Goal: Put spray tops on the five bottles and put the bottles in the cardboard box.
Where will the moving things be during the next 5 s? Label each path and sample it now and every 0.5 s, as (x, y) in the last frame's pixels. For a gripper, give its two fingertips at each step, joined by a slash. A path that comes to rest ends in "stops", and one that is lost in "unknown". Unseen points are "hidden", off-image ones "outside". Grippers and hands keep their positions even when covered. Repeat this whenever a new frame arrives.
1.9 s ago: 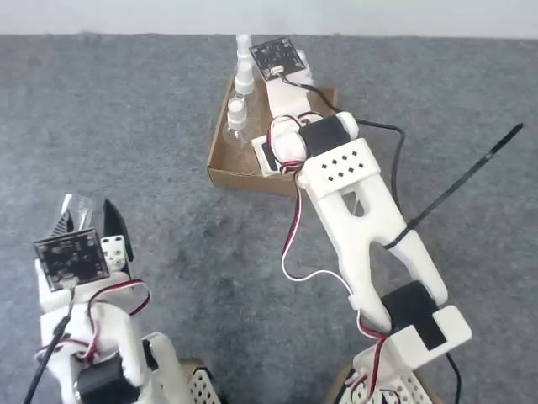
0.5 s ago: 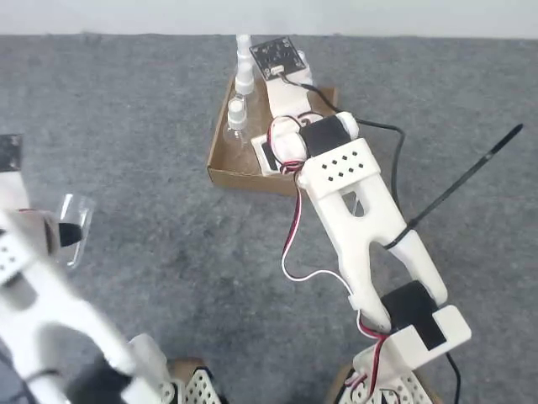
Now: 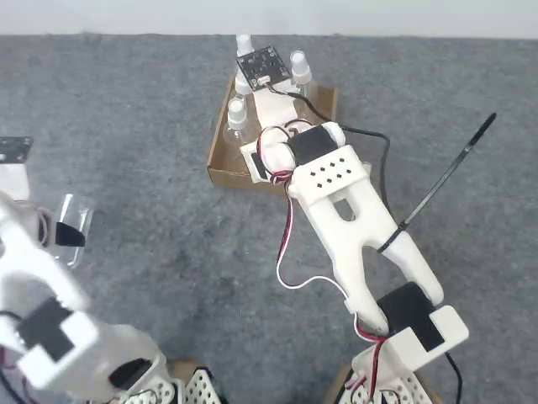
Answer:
clear plastic bottle: (71, 238) (67, 237) (73, 234) (121, 224) (169, 214) (216, 210) (244, 231) (219, 260) stops
left gripper: (46, 237)/(85, 241) (55, 235)/(93, 245) (64, 229)/(99, 244) (110, 216)/(135, 239) (156, 202)/(171, 234) (204, 197)/(209, 235) (245, 218)/(248, 260) (229, 217)/(239, 257) (154, 199)/(176, 218) (79, 181)/(113, 179) (70, 207)/(103, 194)
right gripper: (271, 123)/(313, 106) (269, 125)/(311, 108) (269, 125)/(311, 108) (284, 127)/(328, 108) (299, 129)/(344, 109) (311, 130)/(357, 109) (311, 130)/(357, 109) (311, 130)/(357, 109) (309, 126)/(355, 106) (307, 122)/(353, 104) (277, 141)/(320, 116)

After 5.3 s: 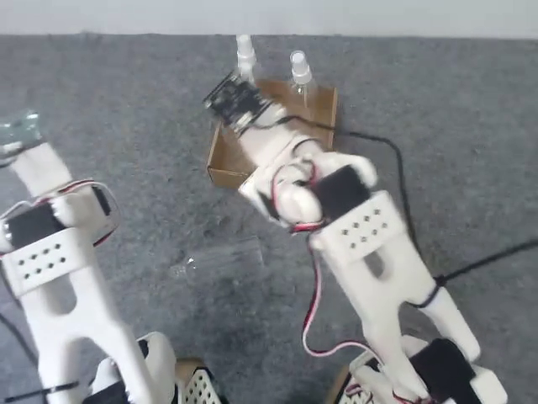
left gripper: (72, 217)/(105, 202) (55, 229)/(84, 210) (55, 231)/(84, 212) (52, 233)/(81, 214) stops
right gripper: (249, 175)/(288, 145) (202, 256)/(225, 215) (192, 288)/(203, 241) (198, 288)/(208, 240) (204, 286)/(212, 239) (208, 283)/(215, 238) (208, 281)/(218, 238) (210, 266)/(233, 232) (213, 264)/(236, 231) (215, 263)/(235, 230) (218, 262)/(234, 230)

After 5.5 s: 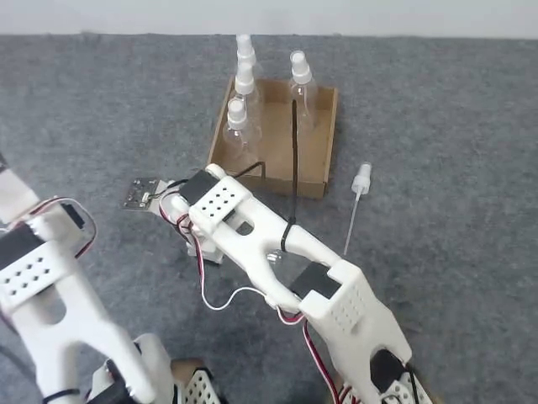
clear plastic bottle: (241, 248) (250, 248) hidden (283, 200) (331, 190) (379, 179) (416, 178) (445, 182) (468, 186) stops
left gripper: (50, 234)/(79, 215) (53, 232)/(82, 214) (55, 231)/(83, 213) (58, 229)/(87, 211) (74, 219)/(105, 203) (89, 208)/(124, 195) (141, 192)/(177, 185) (217, 173)/(253, 174) (285, 160)/(322, 168) (322, 170)/(354, 180) (340, 179)/(370, 188)
right gripper: (220, 260)/(232, 229) (224, 259)/(239, 226) (232, 233)/(253, 205) (261, 203)/(288, 179) (311, 185)/(343, 171) (361, 166)/(397, 163) (402, 157)/(438, 163) (436, 155)/(470, 168) (464, 154)/(496, 173) stops

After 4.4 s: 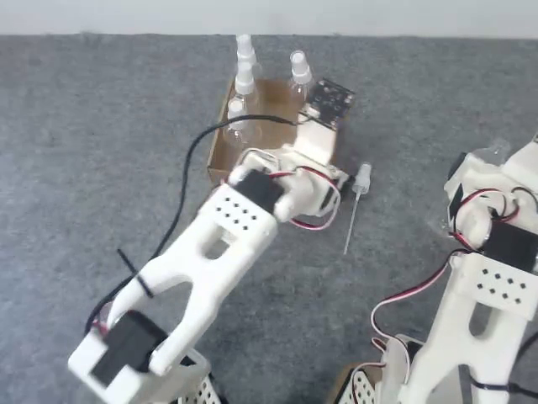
clear bottle with spray top: (240, 138) (240, 138) (240, 138) (240, 138) (240, 138) (239, 138) (239, 138) (239, 138) (239, 138) (235, 136) (230, 133)
left gripper: (318, 168)/(351, 178) (339, 178)/(369, 188) (346, 180)/(376, 189) (348, 181)/(376, 191) (348, 182)/(375, 191) (348, 183)/(375, 191) (348, 183)/(375, 190) (348, 183)/(376, 189) (335, 177)/(370, 181) (332, 177)/(360, 181) (330, 177)/(351, 181)

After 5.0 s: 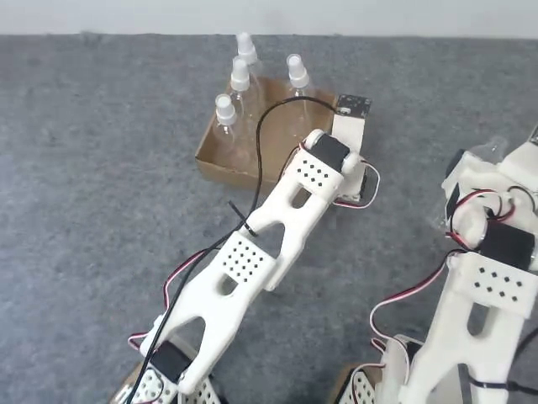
clear plastic bottle: (466, 183) (466, 183) (466, 183) (466, 183) (466, 183) (466, 183) (466, 183) (465, 183) (465, 183) (450, 178) (407, 173)
white spray top with tube: hidden hidden hidden (278, 247) (259, 265) (259, 265) (259, 265) (255, 261) (250, 257) (232, 251) (213, 233)
left gripper: (330, 177)/(351, 181) (323, 186)/(341, 192) (310, 198)/(325, 205) (282, 218)/(298, 225) (259, 232)/(278, 241) (252, 237)/(279, 250) (255, 240)/(291, 255) (254, 237)/(284, 249) (252, 232)/(272, 241) (231, 223)/(249, 229) (209, 200)/(231, 203)
right gripper: (461, 151)/(493, 169) (461, 151)/(493, 169) (461, 151)/(493, 169) (461, 151)/(493, 169) (461, 151)/(493, 169) (461, 151)/(493, 169) (461, 151)/(493, 169) (460, 150)/(493, 169) (459, 150)/(493, 169) (441, 146)/(476, 161) (389, 149)/(427, 155)

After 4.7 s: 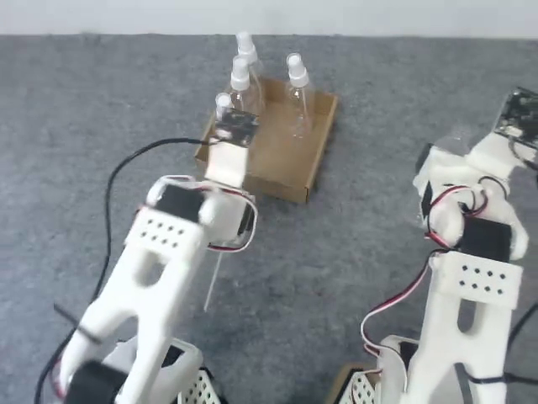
clear plastic bottle: (440, 175) (385, 171) (337, 191) (308, 205) (287, 220) (269, 234) (267, 237) stops
white spray top with tube: (221, 249) (208, 223) (182, 204) (166, 197) (155, 188) (143, 174) (165, 178) (191, 187) (222, 200) (240, 210) (248, 224)
left gripper: (219, 217)/(237, 222) (203, 189)/(227, 190) (163, 176)/(190, 173) (142, 174)/(171, 168) (128, 172)/(158, 163) (108, 167)/(142, 151) (131, 168)/(167, 156) (160, 171)/(195, 163) (193, 174)/(227, 173) (216, 182)/(247, 185) (228, 191)/(261, 197)
right gripper: (429, 144)/(465, 157) (362, 153)/(402, 153) (313, 184)/(351, 171) (284, 204)/(320, 186) (263, 221)/(296, 197) (242, 238)/(272, 206) (237, 241)/(266, 209) stops

